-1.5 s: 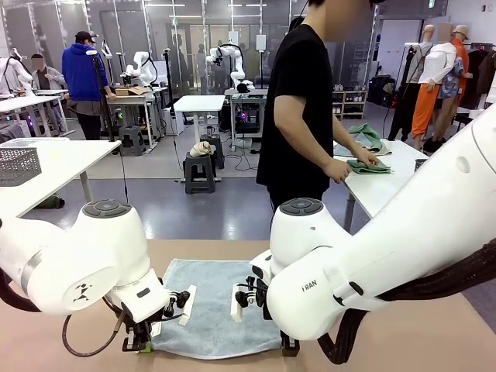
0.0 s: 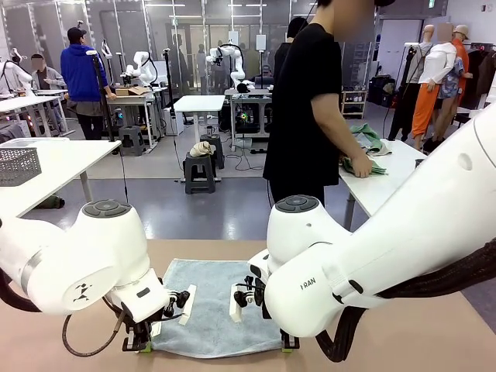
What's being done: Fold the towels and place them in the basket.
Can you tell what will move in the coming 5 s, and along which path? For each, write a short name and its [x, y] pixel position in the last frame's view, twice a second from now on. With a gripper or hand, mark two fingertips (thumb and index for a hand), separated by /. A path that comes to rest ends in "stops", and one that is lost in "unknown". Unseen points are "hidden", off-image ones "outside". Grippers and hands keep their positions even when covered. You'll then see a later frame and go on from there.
light blue towel: [219, 308] [218, 303] [218, 298] [217, 295] [217, 295] [218, 294] [219, 290] [220, 287] [221, 285] stops
folded green towel: [364, 167] hidden hidden hidden hidden hidden [395, 198] stops
gray-blue towel: [352, 146] [352, 146] [352, 146] [352, 146] [352, 146] [352, 146] hidden hidden [350, 144] [345, 145] [339, 146]
hand on the left: [370, 169]/[367, 176] [378, 177]/[376, 184] [385, 185]/[386, 192] [391, 191]/[393, 198] outside outside [345, 214]/[340, 223] outside [339, 153]/[338, 160] [347, 134]/[347, 141] [355, 115]/[357, 121]
hand on the right: [346, 160]/[355, 161] [349, 160]/[357, 161] [352, 160]/[359, 162] [354, 160]/[361, 161] [354, 159]/[362, 159] [353, 158]/[363, 156] outside [361, 137]/[370, 137] [358, 134]/[366, 133] [351, 120]/[358, 118] [346, 108]/[353, 106]
robot's left gripper: [146, 350]/[147, 347] [143, 337]/[144, 334] [140, 316]/[141, 313] [139, 315]/[140, 312] [139, 313]/[140, 311] [155, 298]/[156, 296] [164, 277]/[165, 275] [165, 275]/[165, 273] [166, 272]/[167, 270] [168, 271]/[169, 267] [166, 270]/[168, 255]
robot's right gripper: [286, 350]/[286, 353] [284, 342]/[285, 344] [286, 314]/[286, 317] [284, 309]/[285, 312] [283, 306]/[283, 308] [277, 286]/[278, 288] [277, 277]/[277, 278] [277, 269]/[277, 270] [278, 266]/[279, 267] [276, 263]/[277, 269] [276, 252]/[279, 268]

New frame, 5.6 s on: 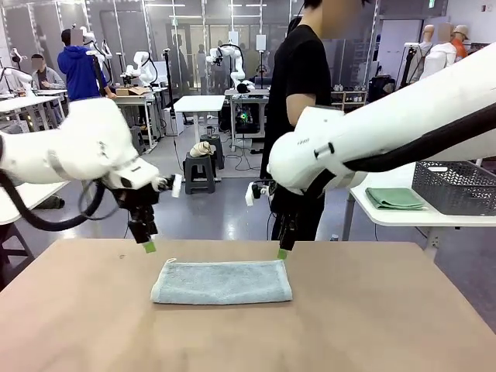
robot's left gripper: [151, 250]/[155, 234] [119, 246]/[129, 229] [104, 248]/[119, 230] [92, 250]/[108, 231] [91, 246]/[107, 227] [89, 241]/[104, 222] stops
robot's right gripper: [282, 240]/[281, 257] [303, 237]/[287, 250] [299, 236]/[284, 250] [307, 233]/[279, 243] [307, 243]/[271, 243] [304, 250]/[265, 243] [304, 250]/[265, 243] [304, 250]/[266, 243] [299, 258]/[263, 250] [299, 268]/[266, 262] [294, 274]/[262, 269]

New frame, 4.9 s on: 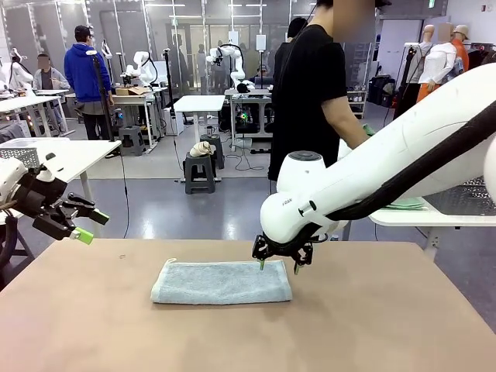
light blue towel: [222, 283] [222, 283] [222, 283] [222, 283] [223, 283] [234, 282] [262, 281] [260, 281] [251, 280] [243, 279] [238, 280]
hand on the left: outside outside [360, 154]/[360, 161] [357, 158]/[357, 166] outside [356, 160]/[353, 168] [376, 157]/[375, 164] outside outside outside outside
hand on the right: outside outside [357, 143]/[365, 144] [358, 135]/[371, 136] [364, 146]/[373, 146] outside outside outside outside outside outside
robot's right gripper: [295, 273]/[262, 268] [293, 281]/[262, 276] [289, 283]/[264, 280] [280, 281]/[270, 279] [274, 279]/[272, 279] [286, 278]/[284, 277] [316, 274]/[314, 274] [315, 254]/[313, 254] [277, 246]/[275, 246] [238, 253]/[236, 253] [221, 260]/[219, 260]

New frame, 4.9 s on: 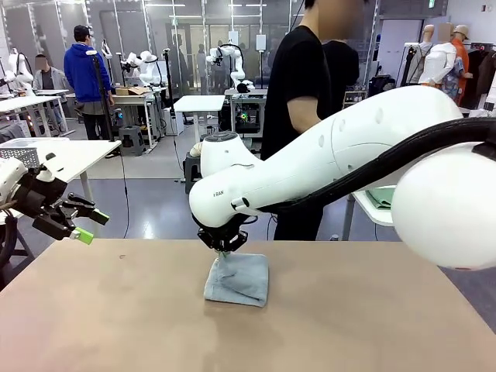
robot's right gripper: [223, 258]/[221, 258] [224, 268]/[214, 266] [229, 263]/[202, 256] [266, 262]/[232, 255] [278, 280]/[246, 273] [277, 282]/[246, 274] [277, 282]/[246, 274] [277, 282]/[246, 274] [278, 281]/[246, 272] [278, 282]/[247, 272] [274, 283]/[243, 273]

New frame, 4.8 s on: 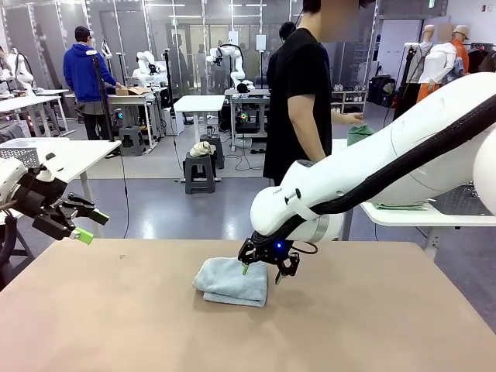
light blue towel: [233, 281] [233, 281] [233, 281] [234, 281] [240, 280] [249, 278] [271, 276] [346, 272] [383, 265] [389, 262] [389, 263]
green towel with white tag: [364, 136] [365, 135] [362, 132] [349, 135] [339, 136] [335, 134] [328, 133] [308, 141] [286, 146] stops
hand on the left: outside outside [356, 132]/[353, 141] [354, 127]/[352, 136] [348, 129]/[346, 138] [340, 136]/[337, 145] [329, 144]/[325, 153] [305, 151]/[302, 160] [279, 159]/[276, 167] [281, 159]/[278, 167] [283, 152]/[280, 160]
hand on the right: [360, 116]/[363, 122] [363, 118]/[370, 119] [360, 112]/[367, 110] [351, 111]/[357, 110] [343, 110]/[350, 109] [337, 105]/[345, 105] [328, 101]/[336, 101] [306, 102]/[311, 104] [282, 101]/[283, 105] [282, 100]/[279, 104] [280, 101]/[277, 105]
robot's right gripper: [275, 283]/[244, 273] [271, 285]/[245, 276] [266, 285]/[248, 279] [258, 282]/[257, 282] [259, 280]/[257, 280] [259, 281]/[257, 280] [299, 277]/[298, 277] [378, 277]/[376, 277] [411, 266]/[410, 266] [420, 263]/[406, 260] [430, 254]/[403, 248]

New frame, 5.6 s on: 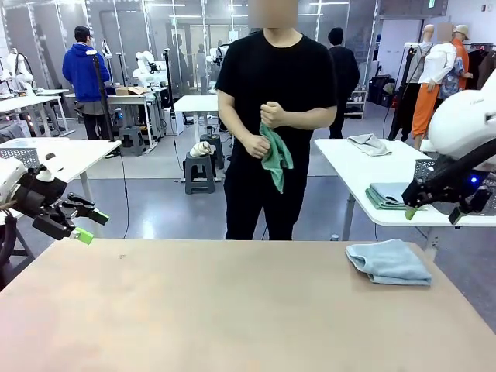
green towel with white tag: [275, 154] [233, 159] [216, 156] [226, 185] [236, 215] [241, 224] [238, 197] [225, 266] [224, 316] [225, 308] [222, 306]
hand on the left: [269, 143]/[267, 150] [225, 137]/[222, 146] [204, 123]/[204, 131] [207, 148]/[207, 156] [211, 172]/[209, 181] [207, 184]/[207, 192] [178, 151]/[175, 164] [161, 209]/[158, 224] [168, 258]/[169, 273] [173, 254]/[175, 268] [191, 243]/[187, 254]
hand on the right: [264, 105]/[262, 109] [233, 109]/[230, 113] [226, 119]/[222, 122] [247, 153]/[247, 158] [269, 188]/[273, 194] [276, 191]/[275, 199] [289, 151]/[288, 166] [288, 203]/[289, 223] [282, 256]/[284, 273] [280, 256]/[280, 272] [287, 237]/[293, 249]
robot's right gripper: [448, 224]/[409, 218] [466, 212]/[418, 208] stops

